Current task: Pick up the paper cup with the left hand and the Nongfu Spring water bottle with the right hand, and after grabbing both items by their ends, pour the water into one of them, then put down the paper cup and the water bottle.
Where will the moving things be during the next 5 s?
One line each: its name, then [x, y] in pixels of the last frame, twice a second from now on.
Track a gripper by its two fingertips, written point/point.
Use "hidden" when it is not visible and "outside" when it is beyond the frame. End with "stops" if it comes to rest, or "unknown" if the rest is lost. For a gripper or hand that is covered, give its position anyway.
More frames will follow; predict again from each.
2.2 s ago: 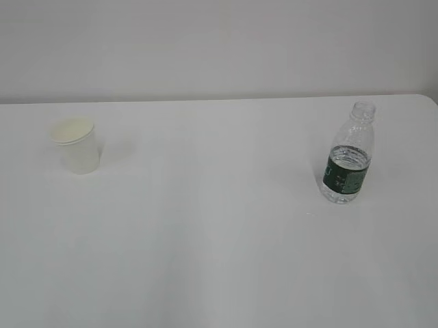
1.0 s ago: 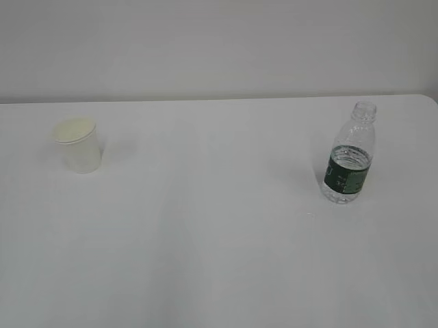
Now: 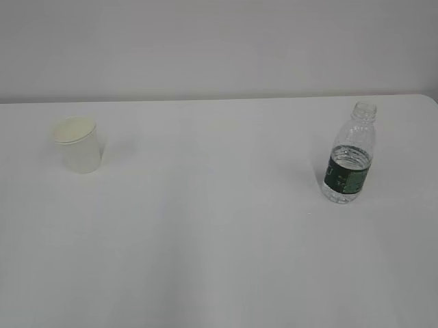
robot's left gripper: outside outside outside outside outside outside outside outside outside/[22, 191] [17, 233]/[43, 241] [11, 226]/[52, 235]
robot's right gripper: outside outside outside outside outside [417, 111]/outside [398, 140]/outside [396, 173]/[437, 167] [403, 190]/outside [377, 205]/[416, 193] [364, 223]/[402, 210]

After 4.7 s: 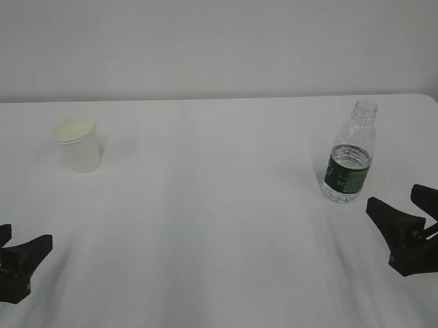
robot's left gripper: [14, 233]/[45, 241] [14, 218]/[55, 227] [18, 212]/[54, 220] [25, 204]/[61, 210] [38, 189]/[73, 197] [38, 179]/[73, 187] [37, 179]/[72, 186] [37, 179]/[72, 186] [39, 174]/[74, 181] stops
robot's right gripper: [370, 206]/[408, 194] [365, 223]/[404, 209] [371, 217]/[411, 205] [366, 205]/[406, 192] [353, 203]/[390, 191] [343, 204]/[378, 193] [336, 195]/[370, 185] [333, 180]/[367, 170] [331, 169]/[365, 159] [328, 183]/[360, 174] [323, 176]/[355, 168]

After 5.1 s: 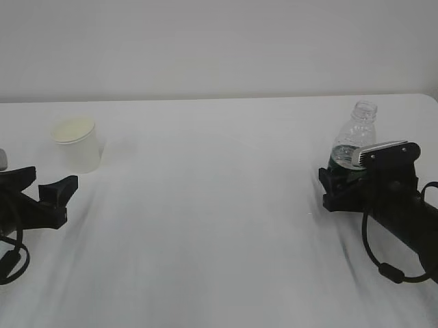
clear water bottle with green label: [350, 155] [350, 155] [350, 155] [348, 154] [348, 146] [349, 132] [351, 118] [353, 132] [353, 140] [353, 142] [352, 144]
robot's left gripper: [39, 174]/[73, 181] [39, 174]/[73, 181] [40, 174]/[72, 181] [40, 174]/[72, 181] [40, 174]/[72, 180] [40, 174]/[72, 180] [34, 174]/[69, 180] [32, 185]/[70, 190] [24, 170]/[60, 175] [43, 173]/[76, 179] [52, 166]/[84, 170]
robot's right gripper: [322, 176]/[354, 168] [320, 172]/[352, 165] [319, 167]/[351, 159] [320, 167]/[346, 160] [320, 167]/[345, 160] [322, 152]/[346, 145] [323, 133]/[347, 124] [323, 148]/[347, 139] [324, 155]/[348, 146] stops

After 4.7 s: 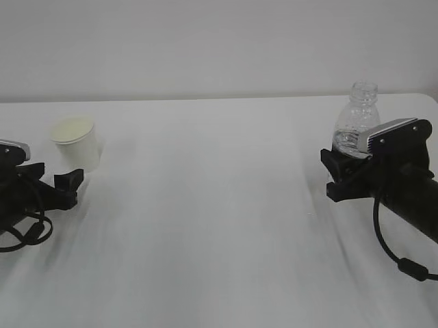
white paper cup: [77, 146] [77, 145] [76, 144] [76, 143] [76, 142] [85, 140] [99, 129] [132, 142] [172, 161] [209, 180] [236, 199]
clear water bottle with green label: [352, 143] [352, 144] [351, 145] [350, 146] [350, 146] [350, 146] [350, 146] [346, 147] [341, 150] [334, 153] [323, 162]
robot's left gripper: [48, 169]/[80, 174] [55, 160]/[86, 163] [63, 152]/[93, 155] [70, 143]/[99, 145] [74, 135]/[99, 138] [86, 135]/[109, 140] [102, 121]/[123, 129] [132, 134]/[148, 146] [176, 152]/[189, 168] [220, 173]/[233, 194] [251, 193]/[263, 219]
robot's right gripper: [324, 156]/[348, 146] [324, 156]/[348, 146] [322, 159]/[346, 148] [322, 159]/[346, 148] [322, 159]/[346, 148] [322, 159]/[345, 148] [322, 159]/[345, 148] [318, 160]/[341, 149] [312, 163]/[334, 151] [305, 168]/[326, 154] [294, 176]/[314, 160]

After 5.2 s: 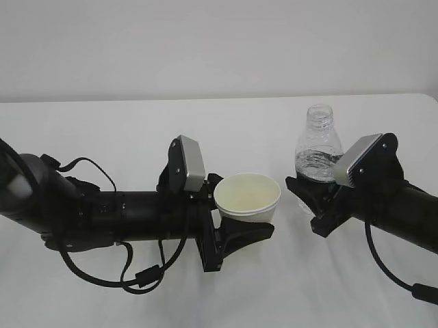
white paper cup: [246, 206] [258, 218] [258, 219] [258, 219] [258, 219] [258, 217] [257, 215] [255, 209] [253, 205] stops
clear water bottle with green label: [318, 165] [315, 169] [314, 172] [313, 170] [310, 162] [307, 157] stops
robot's left gripper: [257, 200]/[269, 227] [271, 214]/[281, 244] [271, 214]/[281, 244] [271, 214]/[281, 244] [271, 214]/[281, 244] [270, 210]/[281, 240] [270, 210]/[281, 239] [268, 204]/[280, 232] [264, 198]/[277, 224] [262, 202]/[275, 229] [260, 201]/[273, 227]
robot's right gripper: [290, 181]/[308, 163] [288, 185]/[305, 163] [289, 186]/[304, 161] [290, 187]/[303, 160] [289, 176]/[301, 149] [283, 167]/[293, 140] [285, 165]/[294, 138] [288, 163]/[296, 136] [292, 160]/[300, 133] [293, 156]/[301, 130] [294, 156]/[301, 129]

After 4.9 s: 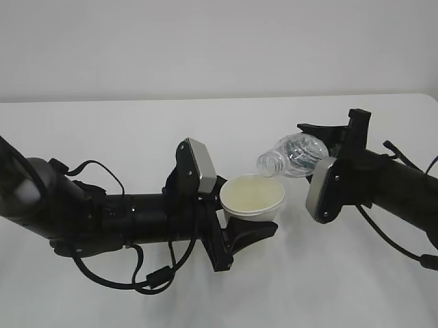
clear water bottle with green label: [306, 154] [306, 156] [306, 148] [307, 135] [306, 131] stops
robot's right gripper: [294, 156]/[301, 129] [295, 155]/[301, 129] [296, 151]/[301, 125] [298, 132]/[304, 105] [296, 128]/[301, 101] [296, 122]/[301, 95] stops

